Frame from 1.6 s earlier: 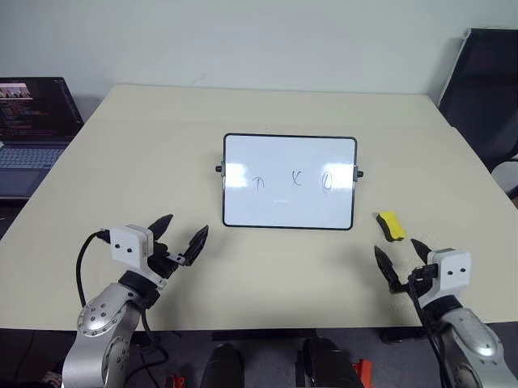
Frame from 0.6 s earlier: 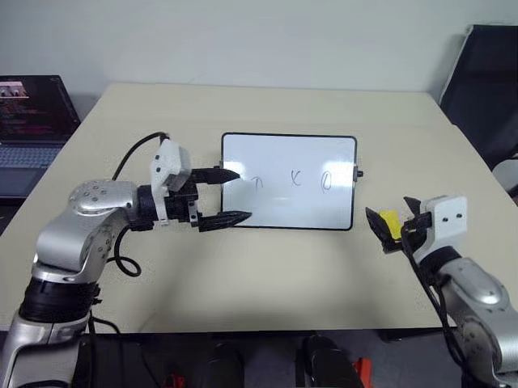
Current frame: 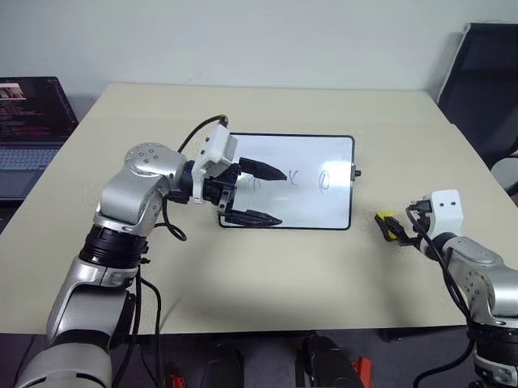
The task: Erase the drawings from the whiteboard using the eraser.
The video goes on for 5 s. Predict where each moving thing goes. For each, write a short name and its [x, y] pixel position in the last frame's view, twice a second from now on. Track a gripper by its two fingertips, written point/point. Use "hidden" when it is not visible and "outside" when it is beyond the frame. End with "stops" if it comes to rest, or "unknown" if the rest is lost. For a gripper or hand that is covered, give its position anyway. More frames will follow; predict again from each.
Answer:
yellow and black eraser: [390, 226] [392, 224] [393, 222] [394, 221] [387, 213] [380, 205] [353, 187] [325, 187] [330, 167] [333, 173] [329, 182]
left gripper: [287, 179]/[282, 222] [287, 181]/[282, 224] [287, 184]/[282, 227] [285, 185]/[282, 227] [275, 182]/[279, 220] [265, 179]/[276, 214] [260, 182]/[274, 216] [257, 193]/[269, 228] [256, 199]/[266, 234] [261, 192]/[272, 228] [261, 192]/[274, 227]
right gripper: [384, 217]/[411, 205] [379, 214]/[407, 204] [374, 212]/[402, 203] [373, 213]/[400, 206] [370, 209]/[394, 202] [368, 205]/[388, 197] [344, 190]/[362, 181] [319, 192]/[333, 180] [324, 173]/[338, 162] [327, 179]/[341, 168] [325, 188]/[338, 176]

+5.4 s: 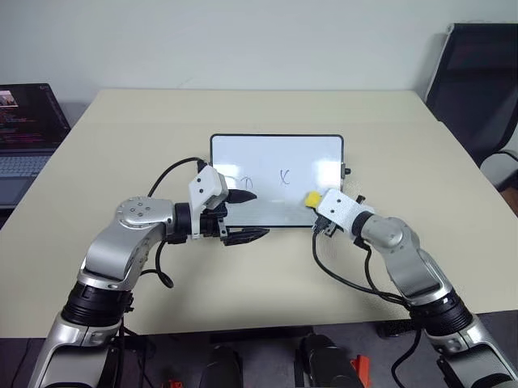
yellow and black eraser: [319, 203] [329, 179] [324, 202] [321, 204] [318, 202] [303, 171] [292, 171] [293, 178] [301, 197] [302, 186] [308, 199]
left gripper: [257, 196]/[270, 230] [253, 198]/[265, 231] [227, 192]/[245, 220] [224, 190]/[243, 219] [223, 191]/[241, 220] [227, 194]/[244, 225] [225, 198]/[242, 229] [224, 200]/[240, 231] [224, 200]/[240, 230] [215, 198]/[235, 227] [211, 191]/[232, 219]
right gripper: [314, 209]/[326, 197] [325, 185]/[338, 173] [313, 206]/[329, 192] [311, 209]/[326, 196] [308, 207]/[323, 194] [297, 176]/[310, 163] [287, 178]/[299, 165] [289, 185]/[299, 171] [298, 205]/[306, 190] [297, 192]/[309, 178] [300, 205]/[314, 192]

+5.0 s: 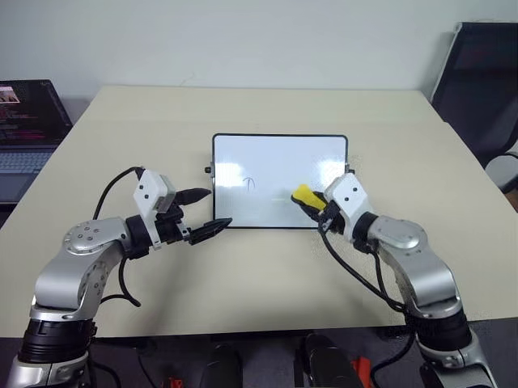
yellow and black eraser: [308, 199] [301, 205] [269, 178] [259, 181] [254, 180] [263, 173] [290, 171] [365, 207] [402, 226] [405, 231] hidden
left gripper: [211, 191]/[232, 219] [210, 188]/[232, 216] [209, 195]/[228, 225] [208, 211]/[225, 242] [210, 208]/[227, 239] [218, 206]/[235, 238] [246, 192]/[261, 230] [307, 202]/[306, 243] [339, 208]/[331, 251] [292, 194]/[297, 227] [217, 174]/[241, 191]
right gripper: [300, 205]/[314, 192] [293, 213]/[306, 197] [262, 184]/[274, 170] [256, 188]/[264, 174] [252, 187]/[259, 171] [259, 180]/[266, 165] [284, 178]/[296, 163] [354, 202]/[374, 197] [385, 219]/[414, 215] [366, 221]/[402, 214] [338, 217]/[375, 208]

